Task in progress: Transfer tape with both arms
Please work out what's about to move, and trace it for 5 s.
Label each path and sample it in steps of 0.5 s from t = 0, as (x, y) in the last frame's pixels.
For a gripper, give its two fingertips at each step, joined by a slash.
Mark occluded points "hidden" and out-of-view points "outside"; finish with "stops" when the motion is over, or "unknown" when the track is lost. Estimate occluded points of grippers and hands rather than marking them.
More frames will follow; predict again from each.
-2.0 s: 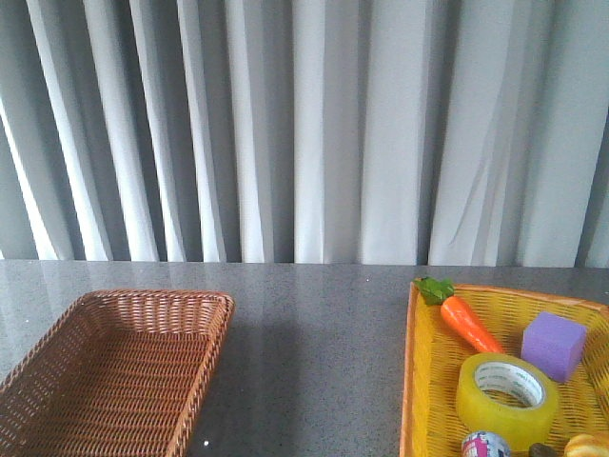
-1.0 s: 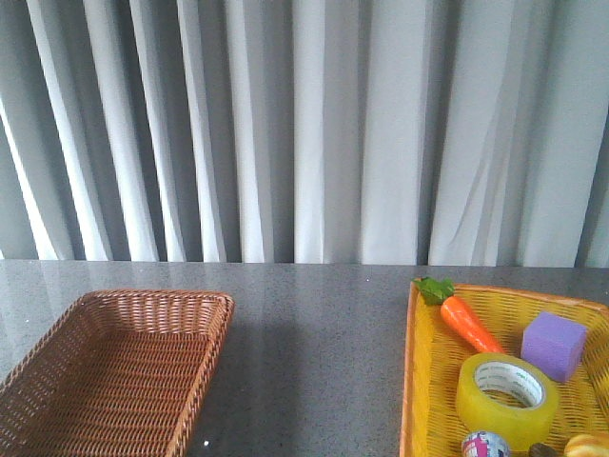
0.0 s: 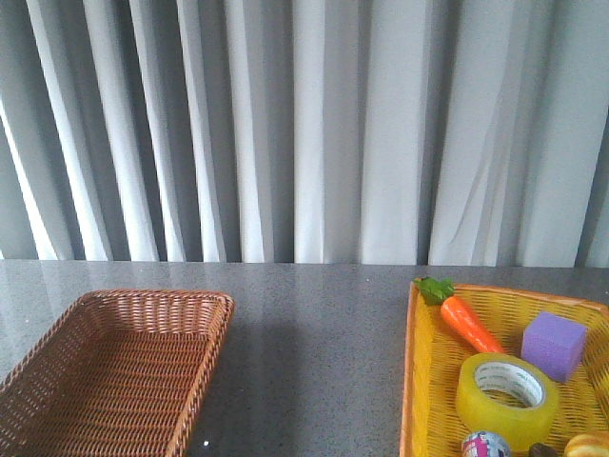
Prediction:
yellow tape roll: (507, 402) (507, 402) (507, 402) (507, 402) (507, 402) (509, 400) (517, 393) (422, 313) (326, 355) (314, 404) (314, 409)
robot's left gripper: outside outside outside/(35, 230) (15, 282)/(65, 277) (14, 291)/(64, 287) (13, 296)/(63, 292) (12, 302)/(63, 298) (12, 304)/(62, 300) (12, 305)/(62, 301) (11, 306)/(62, 302) (11, 309)/(61, 305)
robot's right gripper: outside outside (606, 320)/outside (544, 319)/(605, 325) (512, 381)/(564, 385) (527, 395)/(562, 399) (535, 394)/(551, 396) (481, 244)/(497, 243) (330, 347)/(343, 342) (330, 389)/(343, 383) (328, 297)/(356, 290)

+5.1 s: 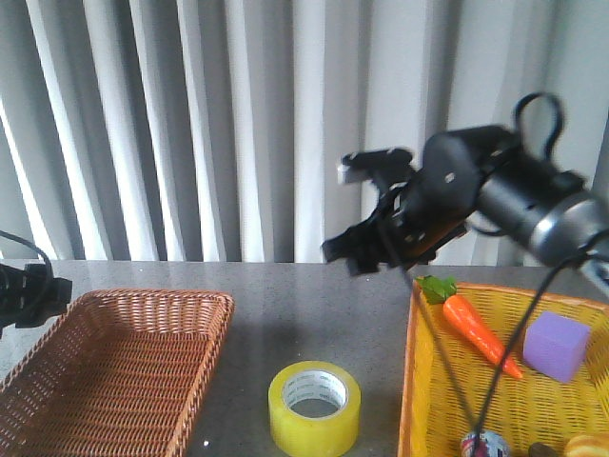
yellow tape roll: (314, 409) (314, 409) (314, 409) (314, 409) (314, 409) (312, 409) (307, 392) (319, 312) (221, 252) (119, 315) (126, 384)
robot's left gripper: (11, 309)/(61, 305) (84, 290)/(129, 296) (161, 253)/(202, 259) (273, 324)/(308, 334) (271, 374)/(306, 383) (266, 382)/(292, 389) (273, 384)/(286, 388) (286, 281)/(299, 284) (103, 177)/(118, 178) (90, 319)/(104, 319) (95, 368)/(109, 369)
robot's right gripper: (358, 258)/(387, 253) outside outside stops

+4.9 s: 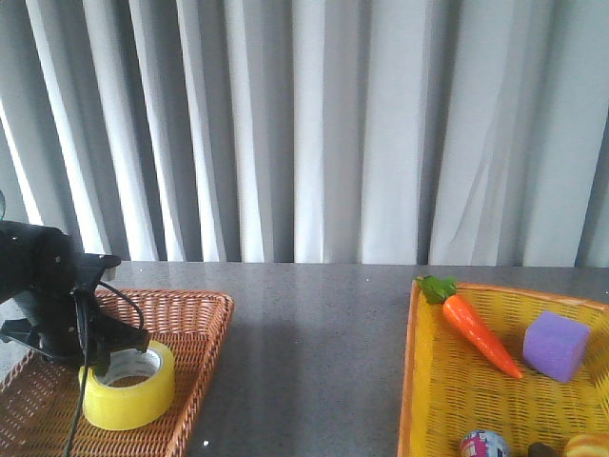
robot's left gripper: (96, 368)/(110, 368) (86, 369)/(114, 371) (85, 325)/(131, 324) (0, 125)/(22, 125) outside outside outside outside outside stops

